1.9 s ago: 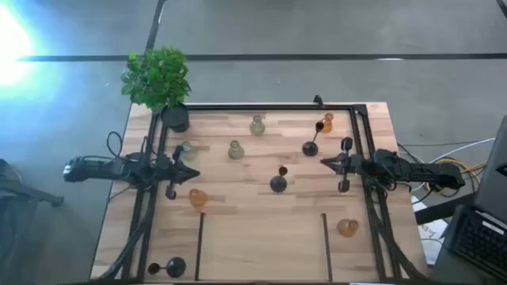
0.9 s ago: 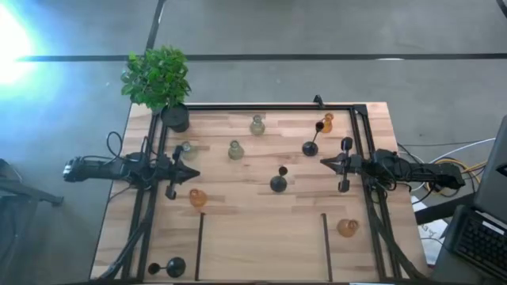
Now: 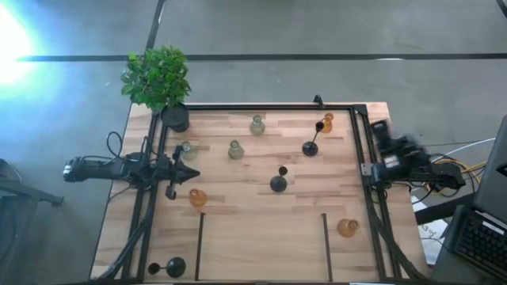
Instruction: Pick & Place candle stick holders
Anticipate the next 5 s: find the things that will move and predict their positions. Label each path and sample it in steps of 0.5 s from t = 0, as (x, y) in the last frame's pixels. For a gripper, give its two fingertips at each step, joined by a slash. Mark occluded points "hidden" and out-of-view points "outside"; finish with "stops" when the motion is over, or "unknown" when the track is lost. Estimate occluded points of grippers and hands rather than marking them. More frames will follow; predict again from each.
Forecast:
robot's left gripper: (200, 173)/(199, 174) (201, 173)/(200, 174) (201, 173)/(201, 174) (201, 173)/(201, 174) (163, 149)/(162, 150) (144, 142)/(143, 143) (164, 158)/(163, 159) (183, 169)/(183, 170) (192, 196)/(192, 196) (174, 220)/(173, 220) (151, 212)/(151, 212)
robot's right gripper: (388, 124)/(388, 124) (426, 116)/(426, 116) (361, 112)/(361, 111) (351, 108)/(351, 108) (348, 106)/(348, 106) (346, 107)/(346, 107) (347, 107)/(347, 107) (347, 104)/(347, 104) (344, 106)/(344, 105) (342, 106)/(342, 106) (326, 99)/(326, 99)

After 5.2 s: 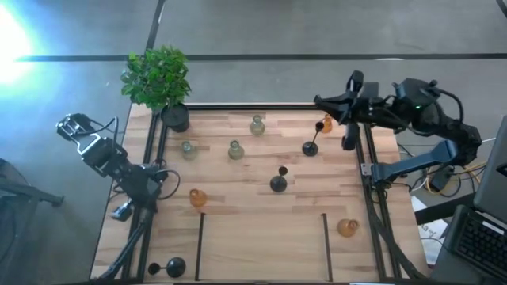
robot's left gripper: (157, 212)/(157, 212) (155, 233)/(155, 233) (151, 250)/(151, 250) (152, 252)/(151, 252) (149, 252)/(148, 252) (150, 252)/(150, 252) (153, 254)/(152, 255) (157, 257)/(148, 262) (167, 259)/(157, 264) (168, 266)/(158, 272) (167, 271)/(157, 276)
robot's right gripper: (316, 103)/(316, 103) (326, 105)/(326, 104) (351, 93)/(351, 93) (393, 83)/(393, 83) (406, 82)/(406, 82) stops

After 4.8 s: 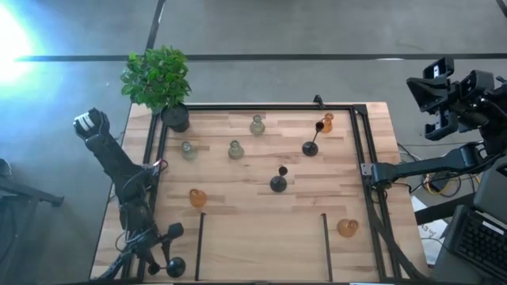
black candlestick holder: (168, 268) (168, 268) (167, 268) (165, 257) (174, 227) (190, 195) (221, 174) (229, 188) (238, 209) (237, 221) (240, 224)
robot's left gripper: (168, 269)/(157, 274) (167, 273)/(158, 277) (163, 275)/(162, 276) (166, 255)/(165, 256) (161, 217)/(160, 219) (184, 185)/(183, 187) (223, 157)/(223, 158) (230, 181)/(230, 183) (242, 206)/(242, 207) (240, 221)/(239, 222) (243, 216)/(242, 217)
robot's right gripper: (405, 82)/(405, 82) (405, 82)/(405, 82) (405, 82)/(405, 82) (405, 82)/(405, 82) (405, 82)/(405, 82) (405, 82)/(405, 82) (383, 86)/(383, 86) (373, 91)/(374, 91) (372, 87)/(372, 87) stops

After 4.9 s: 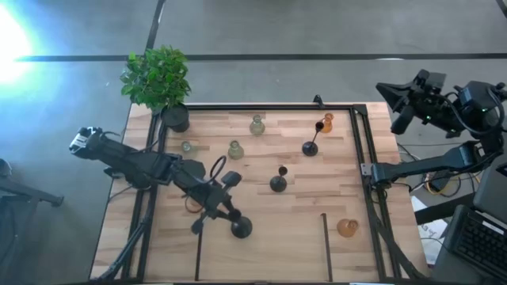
robot's left gripper: (242, 218)/(241, 220) (243, 217)/(242, 218) (244, 215)/(243, 216) (243, 216)/(242, 217) (243, 215)/(242, 217) (244, 215)/(242, 218) (245, 211)/(239, 219) (213, 184)/(210, 193) (201, 156)/(201, 165) (197, 147)/(200, 154) (195, 142)/(199, 149)
robot's right gripper: (375, 86)/(375, 86) (375, 86)/(375, 86) (375, 86)/(375, 86) (375, 85)/(375, 85) (376, 85)/(376, 85) (376, 85)/(376, 85) (378, 85)/(378, 85) (367, 108)/(367, 108) (338, 139)/(342, 134) (322, 146)/(329, 139) (316, 141)/(323, 135)

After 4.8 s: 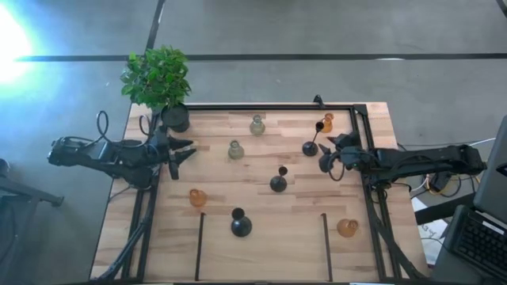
black candlestick holder: (313, 140) (316, 134) (319, 129) (322, 123) (312, 149) (292, 189) (279, 214) (274, 225) (270, 235) (266, 239) (266, 241)
robot's left gripper: (196, 144)/(199, 151) (195, 142)/(199, 149) (196, 144)/(200, 151) (197, 143)/(200, 149) (196, 139)/(200, 145) (196, 137)/(200, 143) (193, 132)/(197, 139) (192, 129)/(196, 135) stops
robot's right gripper: (318, 144)/(326, 138) (313, 136)/(320, 131) (311, 130)/(312, 129) (321, 112)/(321, 112) (312, 140)/(312, 139) (286, 183)/(286, 182) (272, 210)/(272, 209) (270, 223)/(270, 222) (265, 228)/(265, 228) (260, 233)/(260, 232) (261, 235)/(261, 234)

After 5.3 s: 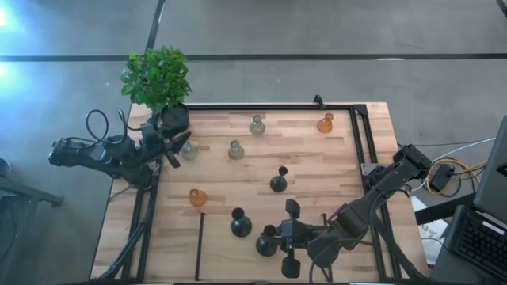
robot's right gripper: (261, 235)/(261, 235) (259, 231)/(259, 231) (259, 232)/(259, 232) (260, 231)/(260, 231) (260, 231)/(260, 230) (262, 233)/(262, 233) (262, 235)/(262, 235) (262, 236)/(263, 234) (263, 240)/(264, 230) (264, 244)/(265, 228) (295, 237)/(296, 222)

